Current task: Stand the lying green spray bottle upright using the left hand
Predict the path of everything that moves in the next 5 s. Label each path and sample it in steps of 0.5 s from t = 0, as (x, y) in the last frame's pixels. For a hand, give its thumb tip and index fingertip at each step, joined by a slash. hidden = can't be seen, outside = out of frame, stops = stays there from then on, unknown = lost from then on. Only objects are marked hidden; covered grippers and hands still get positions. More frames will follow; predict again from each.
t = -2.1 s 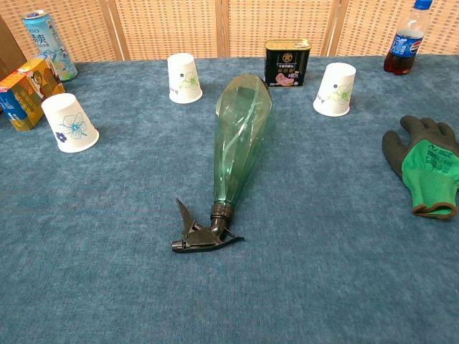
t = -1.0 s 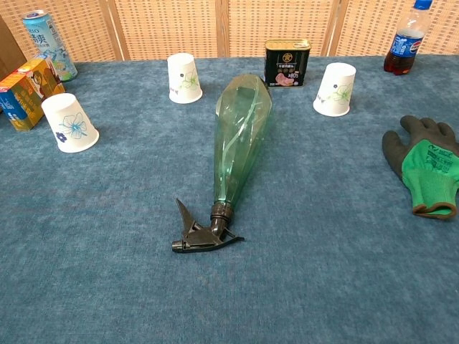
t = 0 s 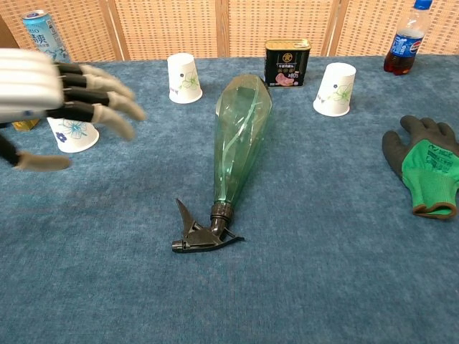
green spray bottle: (234, 156) (234, 156) (234, 156) (234, 156) (234, 156) (234, 149) (253, 94) (239, 49) (197, 44) (168, 55) (161, 70)
left robot hand: (69, 163)/(132, 137) (142, 160)/(202, 148) (193, 173)/(250, 171) (203, 178)/(254, 180) (215, 190)/(247, 191) (226, 177)/(257, 176) (254, 115)/(287, 101) (249, 62)/(275, 32) (233, 32)/(241, 4) outside (140, 0)/(148, 0)

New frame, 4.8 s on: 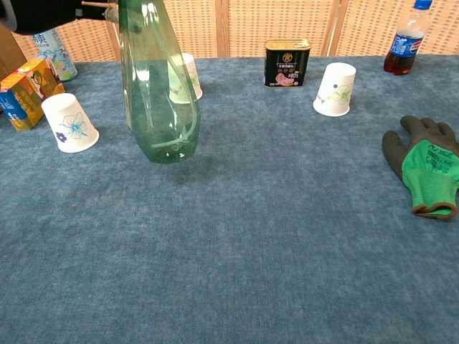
green spray bottle: (155, 66) (170, 76) (191, 77) (196, 88) (193, 90) stops
left robot hand: (133, 0)/(142, 0) (149, 0)/(158, 0) (180, 16)/(182, 0) (185, 34)/(187, 11) (180, 42)/(186, 19) (175, 44)/(199, 28) (171, 47)/(196, 14) (168, 53)/(184, 5) (161, 29)/(174, 1) (122, 22)/(141, 0) (55, 49)/(76, 0)

